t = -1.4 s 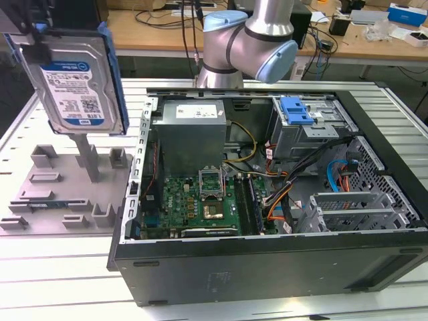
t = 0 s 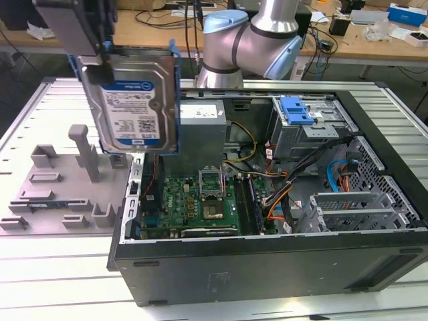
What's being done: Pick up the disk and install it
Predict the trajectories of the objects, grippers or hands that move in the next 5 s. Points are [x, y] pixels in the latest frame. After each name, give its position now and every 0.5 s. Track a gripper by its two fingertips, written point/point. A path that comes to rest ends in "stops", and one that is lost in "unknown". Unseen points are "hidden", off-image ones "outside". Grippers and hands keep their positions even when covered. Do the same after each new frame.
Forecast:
hard drive in blue caddy: [128, 102] [157, 108] [186, 114] [214, 119] [241, 124] [256, 125] [272, 126] [285, 127] [285, 127] [291, 128] [298, 130]
gripper: [110, 70]/[104, 82] [135, 75]/[131, 88] [160, 81]/[158, 94] [184, 86]/[183, 100] [225, 91]/[227, 105] [255, 93]/[259, 108] [262, 93]/[266, 108] [262, 93]/[266, 108] [262, 93]/[266, 108] [265, 95]/[270, 109] [276, 96]/[282, 111]

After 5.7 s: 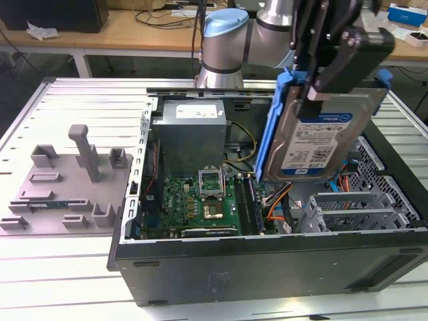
hard drive in blue caddy: [319, 132] [343, 136] [365, 138] [380, 137] [389, 137] [390, 137] [391, 140] [391, 142] [392, 144] stops
gripper: [298, 99]/[306, 114] [320, 103]/[330, 118] [348, 106]/[359, 122] [371, 107]/[384, 122] [373, 105]/[386, 120] [373, 107]/[384, 122] [374, 109]/[386, 124] [374, 112]/[386, 127] [374, 113]/[386, 128] [374, 114]/[386, 129] [374, 116]/[386, 132]

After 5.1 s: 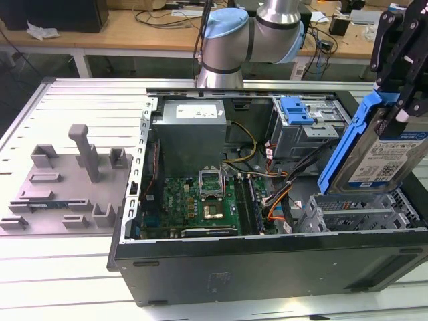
hard drive in blue caddy: [392, 147] [391, 149] [391, 151] [389, 154] [389, 156] [388, 158] [387, 162] [385, 165] [383, 168] [379, 174] [357, 201]
gripper: [374, 117]/[386, 132] [374, 119]/[386, 134] [373, 121]/[384, 137] [371, 124]/[383, 139] [371, 127]/[382, 142] [371, 129]/[383, 145] [369, 133]/[381, 149] [368, 136]/[379, 152] [365, 140]/[376, 156] [361, 147]/[371, 163] [358, 153]/[369, 170]

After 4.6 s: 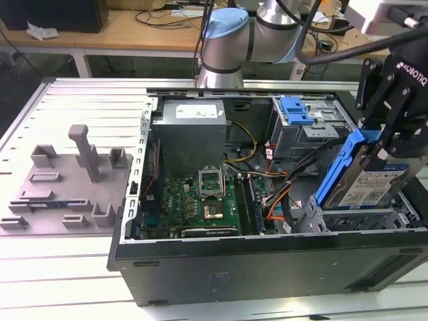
hard drive in blue caddy: [377, 177] [352, 207] [342, 219] stops
gripper: [360, 150]/[370, 165] [356, 152]/[369, 173] [353, 148]/[373, 179] [353, 148]/[373, 179] [353, 148]/[373, 179] [353, 148]/[372, 179] [347, 138]/[365, 166] [347, 137]/[364, 162] [347, 144]/[356, 159] [346, 143]/[355, 158] [341, 136]/[350, 149]

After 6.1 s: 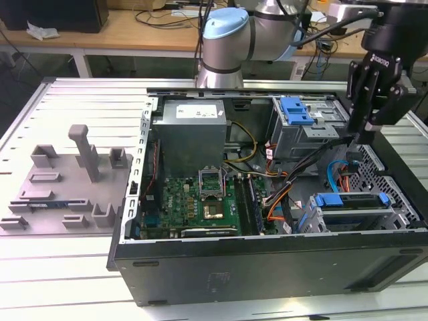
gripper: [354, 133]/[364, 143] [355, 140]/[364, 149] [353, 140]/[363, 148] [353, 136]/[363, 142] [350, 139]/[359, 146] [350, 145]/[359, 151] [352, 150]/[361, 156] stops

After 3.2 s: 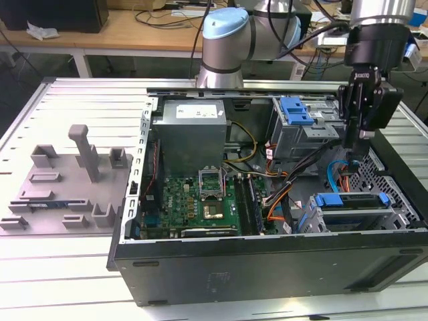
gripper: [351, 148]/[360, 153] [351, 149]/[361, 154] [350, 151]/[360, 156] [351, 151]/[361, 154] [351, 152]/[360, 155] [350, 153]/[356, 155] [352, 155]/[358, 156] [352, 155]/[358, 156] [354, 156]/[356, 157] [354, 157]/[357, 157] [362, 163]/[364, 163]

